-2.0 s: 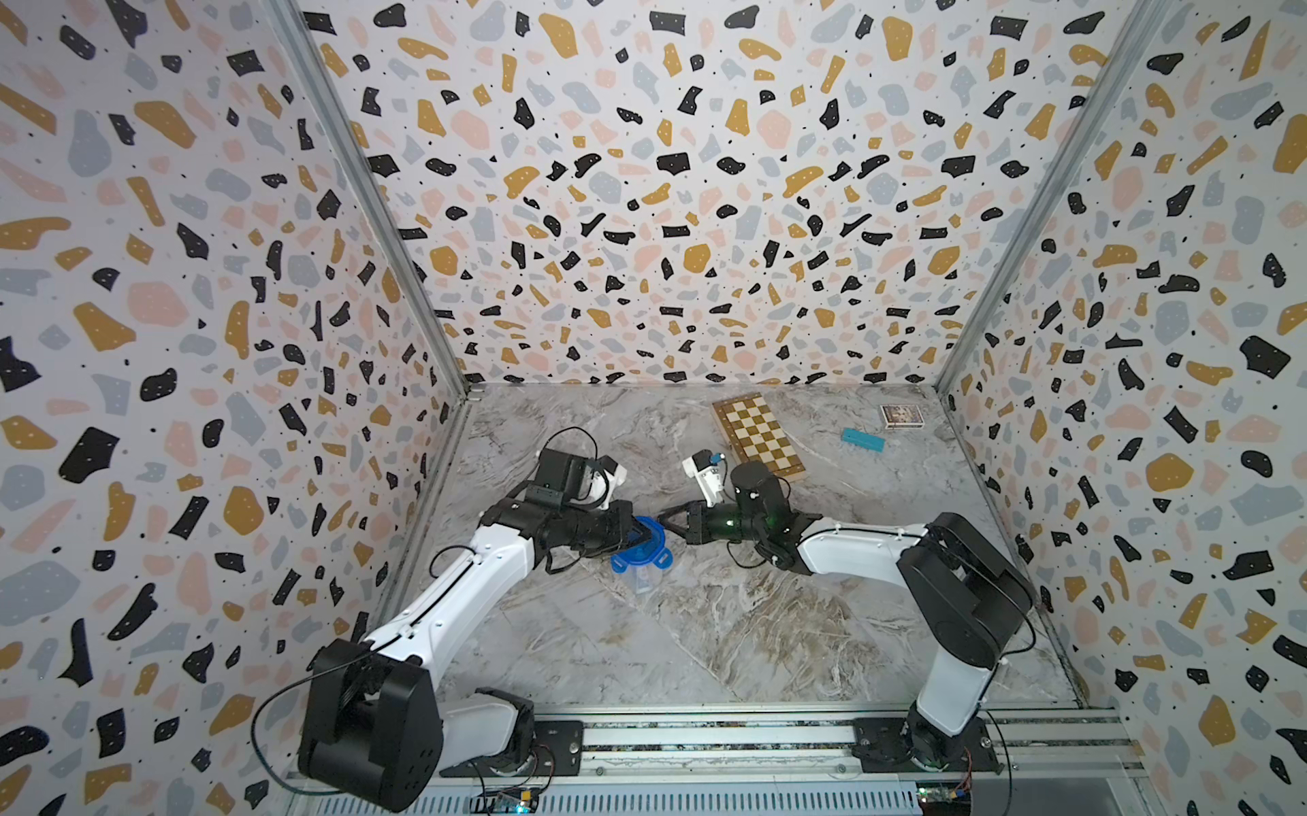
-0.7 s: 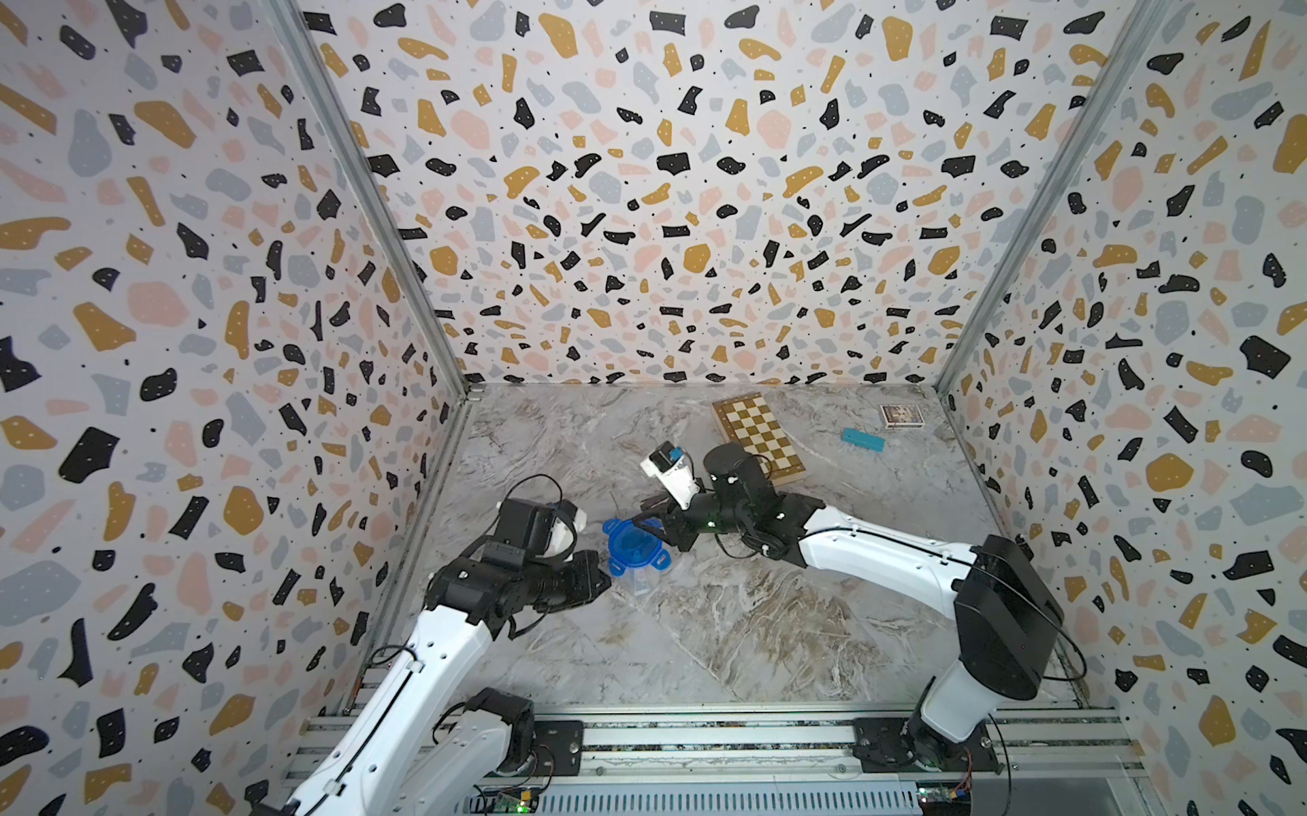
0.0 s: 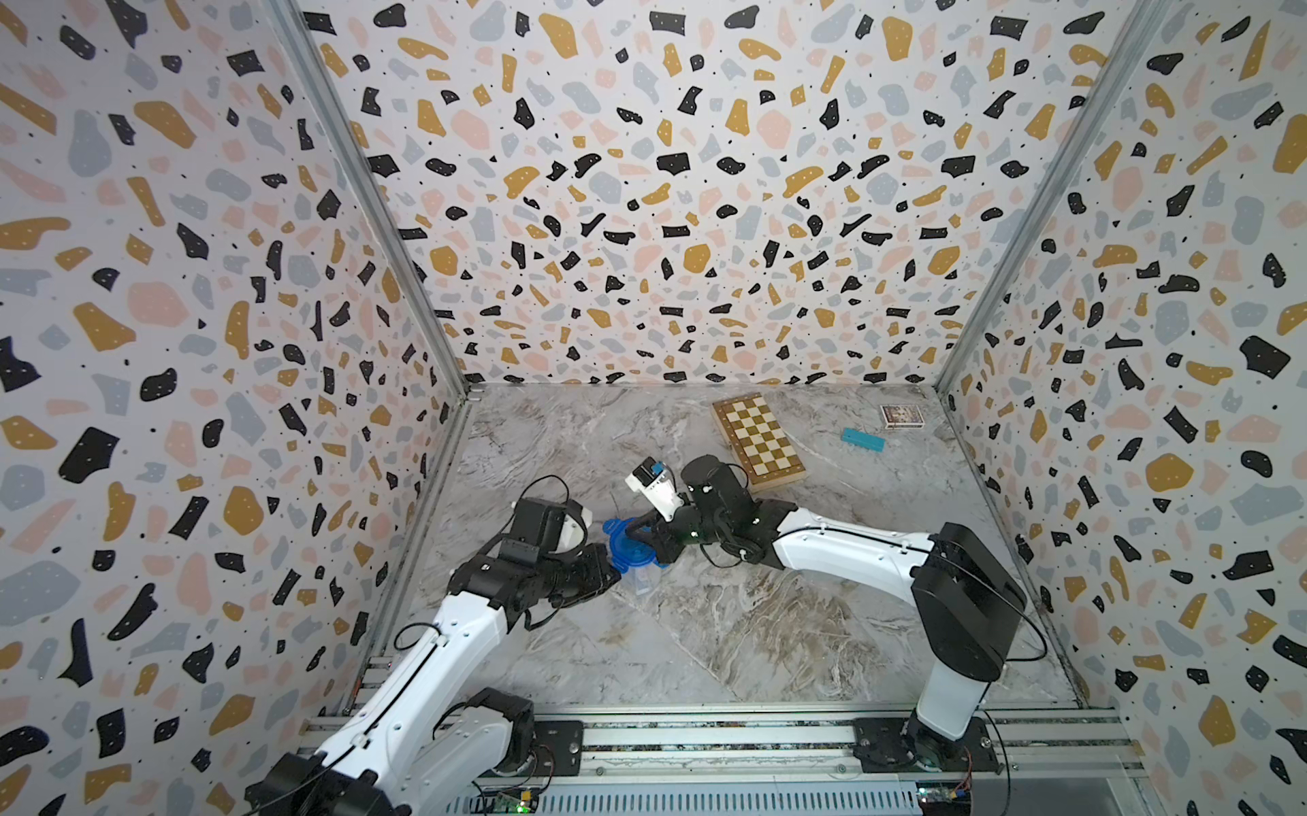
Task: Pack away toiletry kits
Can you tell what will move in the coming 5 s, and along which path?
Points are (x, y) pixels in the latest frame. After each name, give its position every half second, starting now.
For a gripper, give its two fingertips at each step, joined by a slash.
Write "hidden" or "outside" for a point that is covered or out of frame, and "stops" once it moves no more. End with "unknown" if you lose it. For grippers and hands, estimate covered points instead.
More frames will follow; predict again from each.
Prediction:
left gripper: (621, 571)/(615, 581) (624, 560)/(618, 572) (623, 526)/(619, 539) (635, 517)/(629, 529) (648, 520)/(641, 532) (649, 519)/(642, 531) (650, 518)/(644, 531) (654, 521)/(647, 533) (657, 524)/(651, 535) stops
right gripper: (627, 524)/(633, 537) (631, 519)/(637, 531) (653, 514)/(659, 526) (671, 533)/(677, 545) (681, 556)/(685, 566) (675, 551)/(679, 561) (670, 547)/(674, 557) (667, 552)/(673, 562) (664, 552)/(670, 562) (664, 545)/(670, 555) (669, 539)/(673, 549)

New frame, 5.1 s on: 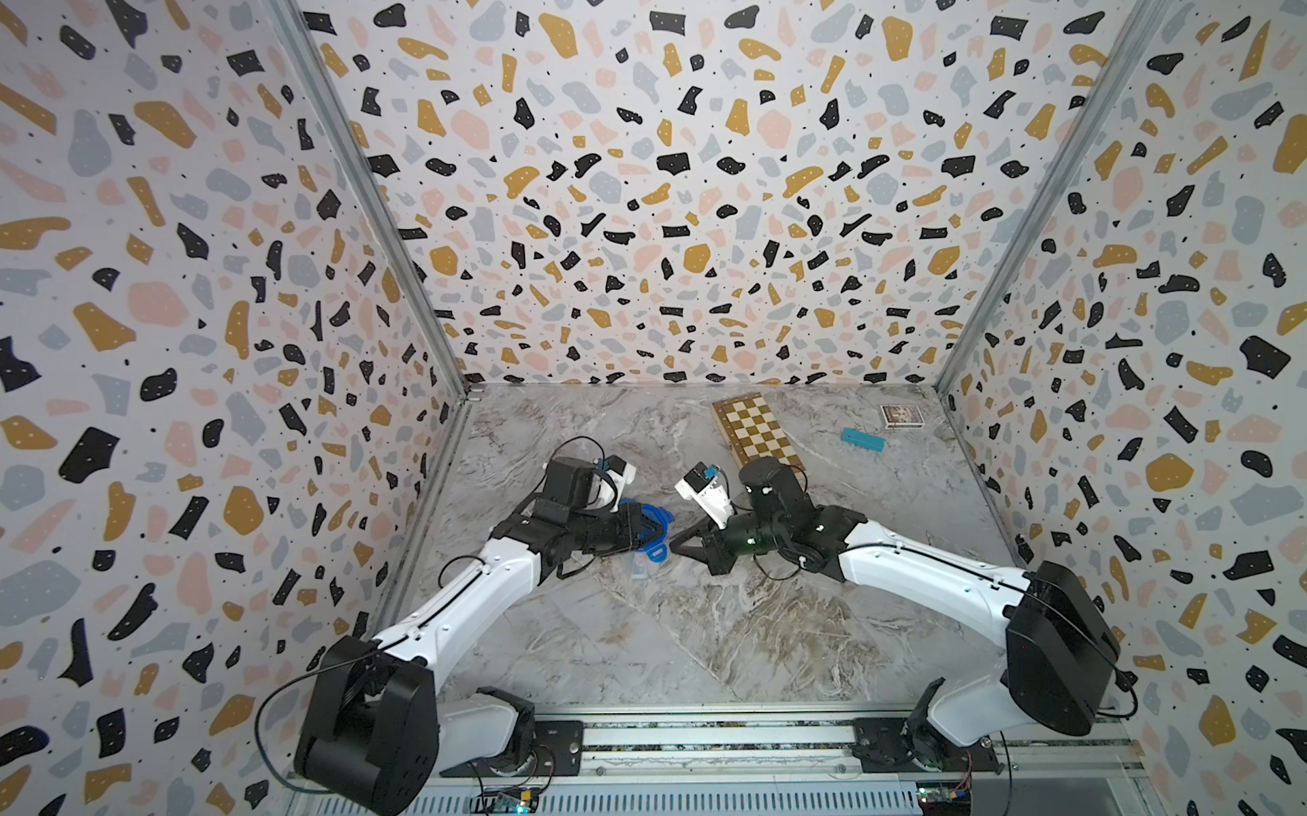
left gripper: (664, 528)/(658, 539) (660, 522)/(653, 534) (658, 522)/(651, 534) (658, 522)/(651, 534) (657, 522)/(651, 534) (653, 520)/(647, 532) (651, 520)/(645, 532) (651, 520)/(645, 532) (651, 518)/(645, 531) (640, 512)/(634, 525) (637, 514)/(631, 526)
right gripper: (670, 539)/(674, 549) (658, 565)/(662, 577) (653, 567)/(660, 577) (652, 566)/(658, 576) (650, 561)/(656, 571) (641, 551)/(647, 561) (631, 555)/(639, 565) (649, 547)/(656, 557) (657, 470)/(661, 480) (637, 471)/(643, 481) (624, 462)/(628, 472)

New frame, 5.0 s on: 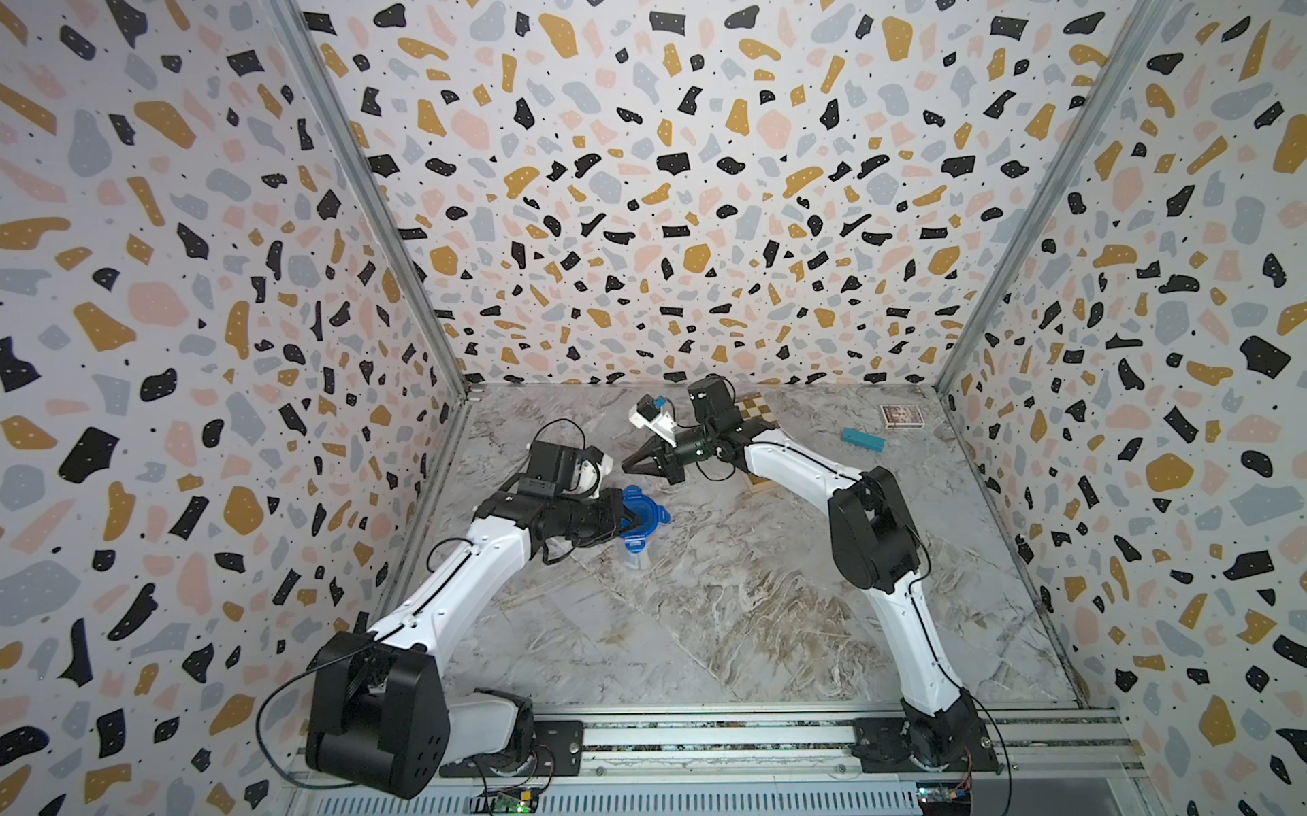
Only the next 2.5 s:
left gripper: (637, 514)/(631, 526) (637, 512)/(631, 525) (633, 481)/(622, 499) (540, 496)/(563, 500) (509, 507)/(545, 505) (512, 507)/(550, 504)
right gripper: (623, 461)/(627, 471) (632, 487)/(643, 499) (684, 447)/(695, 460) (804, 463)/(810, 493) (842, 497)/(847, 532) (842, 510)/(846, 546)

